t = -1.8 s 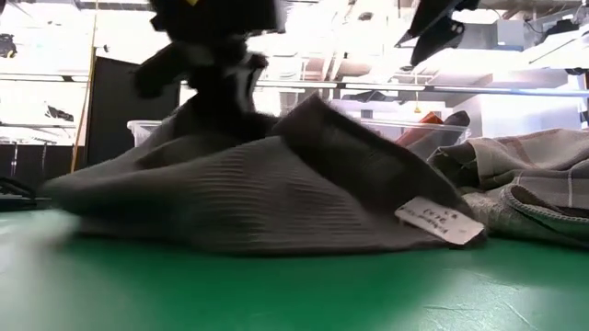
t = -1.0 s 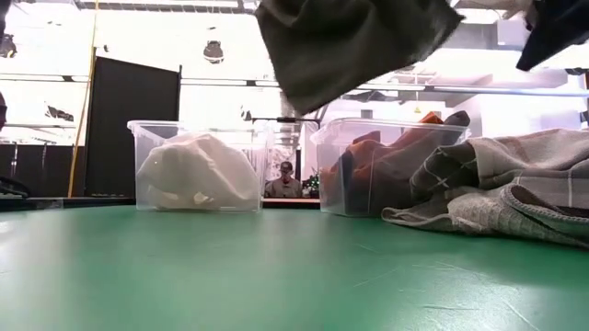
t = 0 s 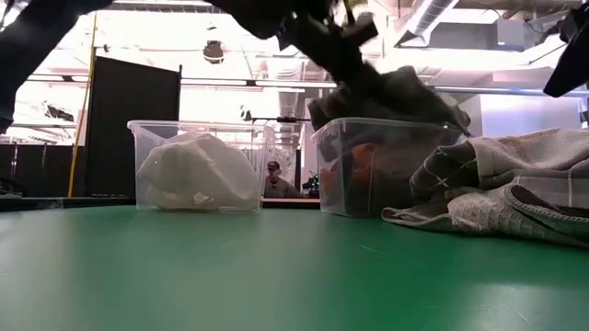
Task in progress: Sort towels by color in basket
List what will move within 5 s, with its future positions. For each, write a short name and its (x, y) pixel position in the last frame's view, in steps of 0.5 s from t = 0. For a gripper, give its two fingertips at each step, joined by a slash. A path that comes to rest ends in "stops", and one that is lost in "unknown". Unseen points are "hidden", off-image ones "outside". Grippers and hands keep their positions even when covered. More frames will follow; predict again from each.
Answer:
dark gray ribbed towel: (388, 115) (391, 143) (391, 144) (390, 143) (390, 143) (389, 148) (380, 154) stops
clear bin of colored towels: (390, 167) (389, 167) (388, 167) (388, 167) (388, 167) (387, 167) (380, 167) stops
robot's left gripper: (374, 79)/(375, 80) (379, 123)/(379, 123) (378, 126)/(381, 129) (380, 120)/(385, 123) (376, 104)/(381, 104) (368, 107)/(372, 107) (345, 96)/(348, 95) (289, 87)/(290, 86) (278, 87)/(278, 87) stops
robot's right gripper: (582, 43)/(547, 89) (499, 70)/(501, 89) (442, 69)/(462, 70) (417, 83)/(440, 77) (392, 105)/(410, 100) (379, 144)/(396, 142) (361, 169)/(377, 169) (360, 169)/(378, 177) (360, 185)/(381, 192) (356, 195)/(378, 201) (357, 168)/(377, 178)

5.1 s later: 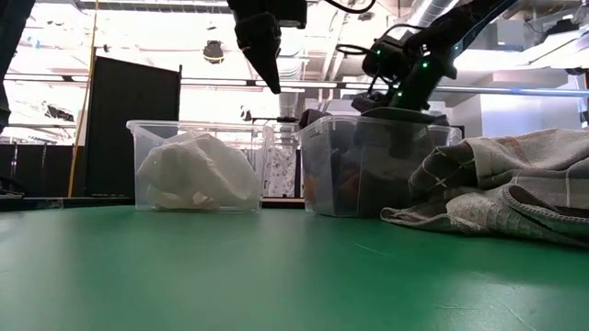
dark gray ribbed towel: (377, 153) (375, 151) (375, 147) (383, 125) (389, 120) (384, 132) (384, 144) (383, 146) (381, 142) stops
robot's left gripper: (278, 87)/(278, 87) (279, 87)/(278, 87) (279, 87)/(278, 87) (288, 84)/(283, 85) (287, 84)/(288, 83) (282, 69)/(279, 58) (271, 35)/(261, 17) (264, 22)/(251, 2) (263, 22)/(252, 2) (268, 26)/(254, 10) (296, 69)/(284, 59)
robot's right gripper: (357, 164)/(377, 174) (353, 134)/(371, 148) (363, 100)/(377, 120) (450, 50)/(444, 86) (433, 59)/(429, 82) (385, 122)/(394, 128) (370, 192)/(382, 195) (363, 161)/(377, 169) (376, 96)/(388, 110) (453, 45)/(451, 72) outside

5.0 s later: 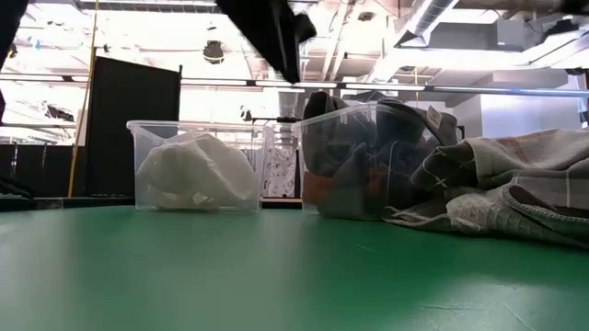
white towel: hidden hidden hidden hidden hidden (363, 160) (241, 145) (266, 155) (286, 152) (316, 126) (241, 50)
light gray waffle towel: (529, 214) (529, 214) (526, 215) (518, 217) (492, 228) (427, 227) (368, 207) (355, 215) (358, 220) (355, 222) (365, 234)
gray plaid towel: (506, 182) (506, 182) (503, 182) (496, 182) (492, 182) hidden (447, 172) (458, 175) (464, 175) (465, 175) (454, 171)
cream towel with orange stripes: (538, 158) (538, 158) (536, 158) (530, 157) (526, 131) (515, 103) (505, 120) (514, 119) (523, 118) (532, 118) (545, 138)
robot's left gripper: (296, 69)/(284, 59) (318, 126)/(298, 122) (382, 75)/(364, 63) (366, 71)/(344, 57) (346, 62)/(329, 55) (185, 12)/(167, 1) (157, 15)/(137, 13) (235, 88)/(200, 94) (284, 150)/(266, 155) (282, 149)/(281, 149) outside
robot's right gripper: outside outside outside outside outside (364, 124)/(361, 124) (291, 133)/(285, 136) (404, 166)/(367, 169) (387, 153)/(357, 162) (391, 158)/(364, 165) (503, 184)/(445, 180)

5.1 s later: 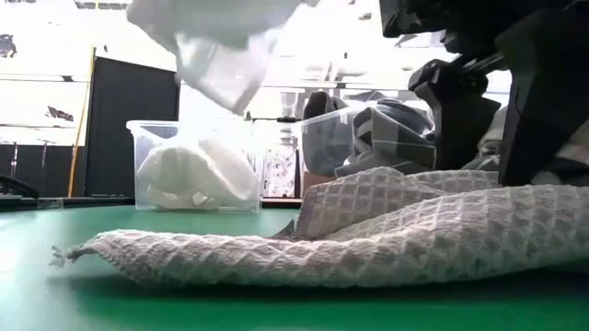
white towel: (221, 32) (214, 28) (214, 78) (214, 128) (212, 149) (206, 157) stops
gray plaid towel: (451, 170) (451, 170) (451, 171) (451, 172) (451, 172) (451, 172) (451, 172) (451, 172) (451, 172) (451, 172) (439, 158)
cream towel with orange stripes: (548, 143) (548, 143) (543, 140) (539, 138) (538, 138) (538, 138) (538, 138) (538, 138) (536, 135) (534, 132) (538, 114)
robot's left gripper: outside outside (197, 28)/(197, 28) (231, 101)/(231, 101) (226, 134)/(226, 134) (216, 152)/(217, 152) (221, 131)/(234, 129) (251, 76)/(263, 66) (293, 17)/outside (369, 47)/(351, 22) (412, 106)/(403, 93)
robot's right gripper: (513, 185)/(452, 180) (506, 182)/(449, 176) (495, 171)/(439, 172) (519, 163)/(452, 169) (523, 158)/(452, 161) (486, 159)/(434, 158) (500, 159)/(442, 158) (526, 165)/(462, 155) outside/(498, 27) outside outside

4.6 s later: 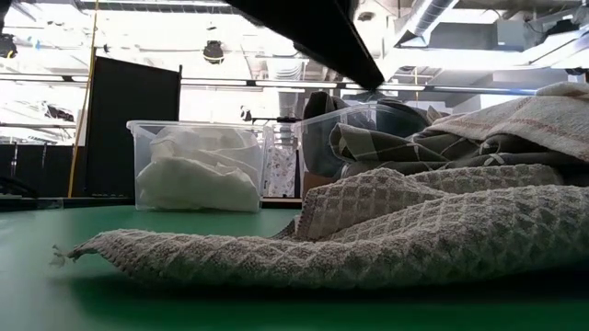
gray plaid towel: (451, 172) (436, 154) (420, 136) (405, 133) (390, 141) (366, 140) (359, 127) (363, 120) (367, 116) (368, 115) (352, 130)
cream towel with orange stripes: (534, 131) (540, 109) (545, 87) (538, 74) (523, 66) (513, 61) (529, 56) (537, 48) (542, 39) (543, 37) (514, 40)
robot's left gripper: (381, 63)/(365, 41) (414, 103)/(407, 87) (406, 94)/(405, 96) outside (410, 48)/(440, 42) (347, 112)/(353, 120) outside outside outside outside outside

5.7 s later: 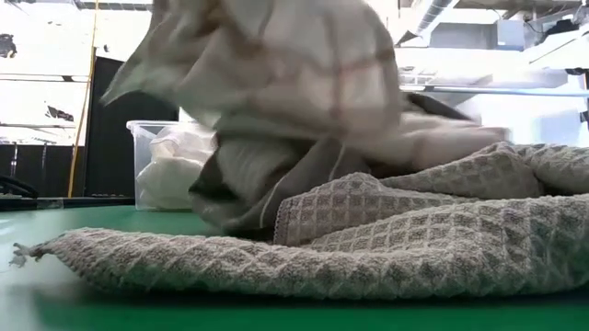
light gray waffle towel: (350, 241) (348, 241) (348, 241) (348, 241) (352, 242) (368, 248) (387, 259) (396, 266) (396, 263) (396, 260) (396, 257)
gray plaid towel: (322, 175) (336, 165) (345, 165) (347, 171) (350, 175) (364, 175) (382, 175) (389, 176) (378, 180) (368, 185) (359, 188)
cream towel with orange stripes: (294, 78) (184, 152) (152, 170) (143, 176) (142, 177) (151, 167) (158, 161) (160, 167) (152, 152) (144, 136) (138, 124)
robot's left gripper: (228, 7)/(227, 6) (134, 119)/(132, 119) (65, 152)/(62, 152) (79, 164)/(74, 164) (128, 173)/(114, 175) (198, 156)/(157, 143) (240, 122)/(197, 98) (253, 163)/(217, 150) (256, 205)/(239, 210) (219, 175)/(215, 175) (173, 64)/(170, 63)
robot's right gripper: outside (418, 60)/(410, 61) (343, 83)/(347, 84) (279, 72)/(282, 84) (272, 169)/(276, 165) (267, 165)/(267, 165) (245, 150)/(246, 150) (248, 155)/(250, 157) (290, 76)/(284, 93) (405, 104)/(385, 120) (382, 202)/(375, 195)

